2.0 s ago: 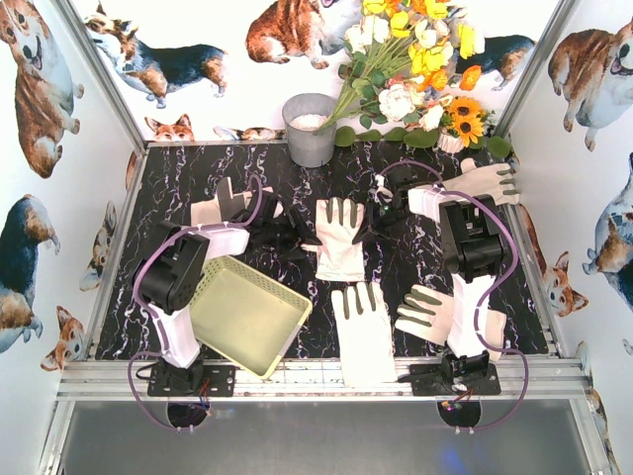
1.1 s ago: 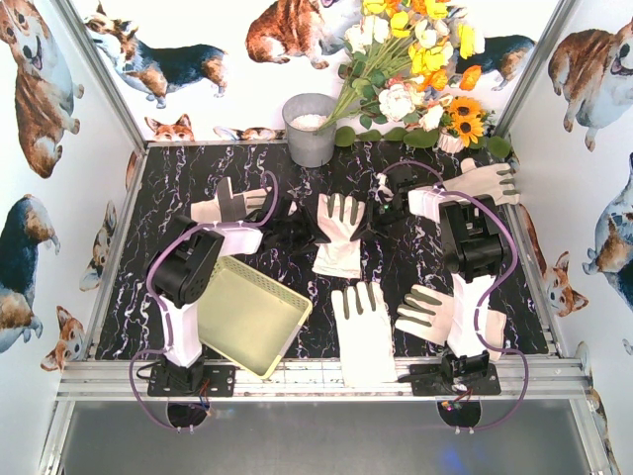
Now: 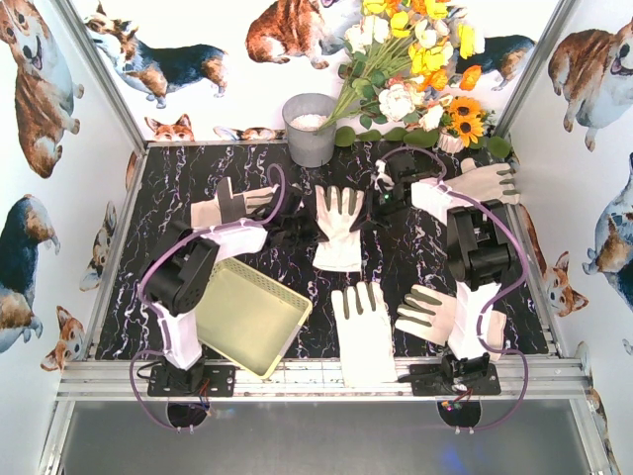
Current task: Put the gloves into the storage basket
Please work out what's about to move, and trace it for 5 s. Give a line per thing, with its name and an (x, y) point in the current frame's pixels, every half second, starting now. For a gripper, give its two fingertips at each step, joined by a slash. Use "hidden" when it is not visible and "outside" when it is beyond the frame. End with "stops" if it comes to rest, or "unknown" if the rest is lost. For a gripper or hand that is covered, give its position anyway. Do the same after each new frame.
white and grey work glove: (338, 229) (323, 223) (288, 253) (266, 280) (255, 301) (253, 311) (251, 315) (249, 319) stops
robot's left gripper: (326, 241)/(327, 240) (313, 234)/(314, 233) (278, 267)/(280, 266) (252, 296)/(254, 295) (248, 316)/(250, 315) (253, 328)/(255, 327) (240, 321)/(253, 311) (212, 311)/(229, 298) (207, 306)/(223, 294) (208, 302)/(226, 289) (225, 293)/(241, 282)
robot's right gripper: (352, 230)/(352, 230) (334, 221)/(335, 221) (286, 248)/(286, 248) (256, 276)/(257, 276) (252, 292)/(252, 292) (254, 298)/(255, 297) (254, 295)/(255, 294) (251, 303)/(252, 303) (250, 307)/(255, 303) (246, 302)/(255, 292) (271, 267)/(282, 258)

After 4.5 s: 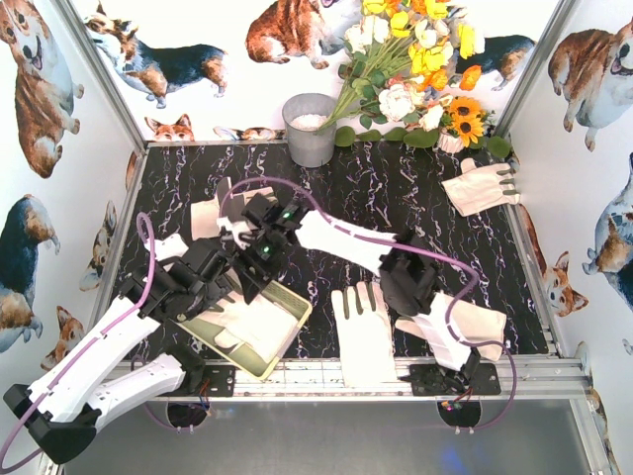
robot's left gripper: (208, 302)/(226, 289) (225, 293)/(241, 282) (252, 305)/(256, 303) (260, 307)/(263, 306) (251, 301)/(260, 296) (243, 325)/(248, 323) (245, 332)/(249, 331) (252, 331)/(256, 330) (250, 300)/(271, 293) (239, 238)/(274, 230) (225, 223)/(259, 211)
robot's right gripper: (246, 302)/(255, 292) (271, 267)/(282, 258) (326, 253)/(339, 249) (328, 246)/(341, 243) (328, 245)/(342, 242) (329, 244)/(343, 242) (330, 244)/(344, 241) (331, 244)/(345, 242) (340, 244)/(356, 241) (373, 270)/(393, 270) (370, 295)/(389, 298)

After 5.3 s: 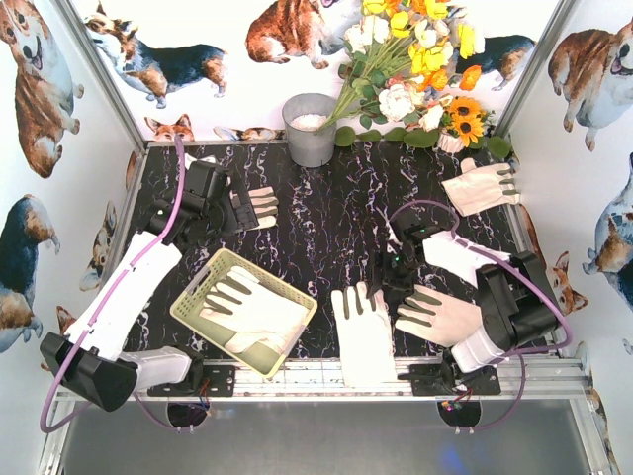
white and grey work glove: (363, 332) (360, 330) (347, 266) (335, 220) (333, 203) (335, 202) (316, 206) (296, 215) (307, 220) (302, 218) (336, 220)
robot's left gripper: (221, 232)/(255, 220) (229, 231)/(263, 223) (266, 218)/(295, 214) (288, 216)/(309, 216) (302, 209)/(312, 208) (312, 208)/(316, 208) (309, 210)/(309, 210) (295, 211)/(295, 211) (302, 212)/(302, 212) (303, 208)/(306, 204) (281, 195)/(301, 178)
robot's right gripper: (367, 296)/(384, 299) (369, 296)/(369, 296) (355, 235)/(355, 235) (344, 187)/(344, 187) (345, 168)/(345, 168) (348, 169)/(348, 169) (348, 182)/(359, 190) (316, 233)/(340, 231) (294, 240)/(319, 230) (302, 230)/(302, 230) (330, 229)/(331, 229)

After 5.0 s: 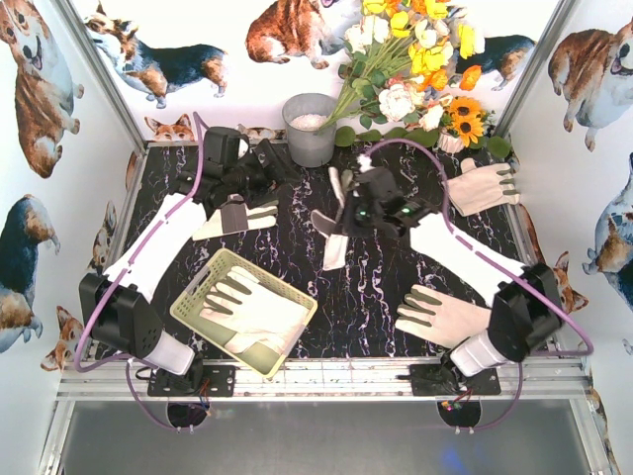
white and grey work glove: (336, 220) (343, 221) (336, 219) (341, 228) (342, 238) (342, 247) stops
robot's left gripper: (280, 195)/(300, 178) (299, 219)/(316, 207) (316, 216)/(317, 215) (315, 221)/(315, 221) (314, 244)/(315, 244) (310, 245)/(317, 240) (307, 248)/(308, 247) (301, 244)/(310, 239) (254, 194)/(280, 188) (226, 217)/(253, 208) (224, 216)/(252, 208)
robot's right gripper: (333, 229)/(333, 230) (339, 225)/(339, 225) (332, 222)/(333, 222) (351, 242)/(351, 242) (353, 259)/(358, 261) (357, 254)/(370, 259) (359, 254)/(363, 255) (359, 249)/(366, 251) (392, 241)/(406, 247) (420, 285)/(437, 300) (422, 296)/(437, 313)

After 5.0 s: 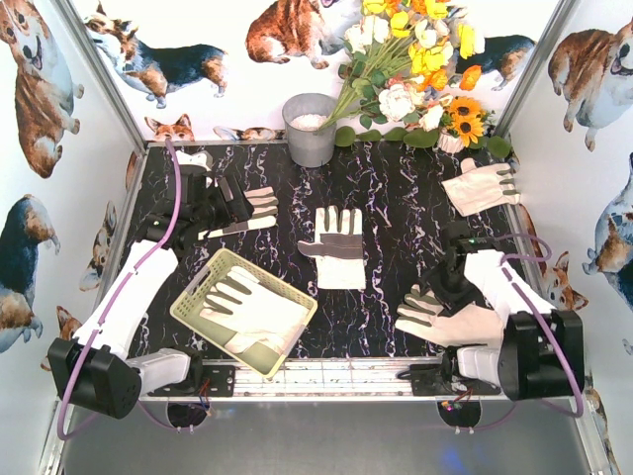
white and grey work glove: (451, 322) (443, 320) (425, 270) (388, 219) (373, 200) (363, 198) (325, 186) (324, 199) (327, 202) (353, 193) (351, 191)
robot's left gripper: (224, 216)/(252, 207) (223, 219)/(252, 210) (241, 210)/(267, 203) (307, 204)/(328, 207) (344, 203)/(364, 213) (361, 197)/(361, 197) (322, 177)/(322, 177) (324, 189)/(324, 189) (327, 190)/(327, 190) (301, 182)/(317, 163) (303, 182)/(312, 173)
robot's right gripper: (423, 295)/(438, 313) (421, 303)/(423, 306) (412, 259)/(412, 259) (388, 208)/(388, 209) (378, 185)/(378, 185) (370, 177)/(372, 193) (347, 202)/(369, 214) (305, 231)/(338, 224) (325, 217)/(334, 214) (353, 209)/(355, 209) (345, 193)/(345, 193)

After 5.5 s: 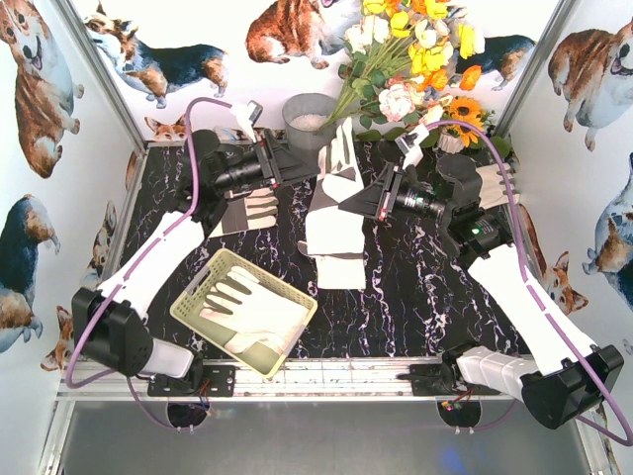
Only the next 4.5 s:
white and grey work glove: (335, 193) (341, 209) (347, 217) (347, 219) (365, 222) (397, 226) (387, 252) stops
robot's left gripper: (317, 173)/(320, 170) (338, 184)/(339, 183) (348, 200)/(350, 198) (344, 211)/(348, 207) (347, 206)/(347, 206) (381, 220)/(381, 220) (366, 244)/(366, 244) (357, 245)/(357, 245) stops
robot's right gripper: (339, 204)/(340, 204) (342, 213)/(343, 213) (348, 220)/(349, 221) (349, 222)/(350, 222) (353, 223)/(354, 224) (392, 233)/(393, 233) (390, 259)/(419, 263) (408, 258)/(428, 269) (402, 249)/(415, 255) (404, 248)/(404, 249)

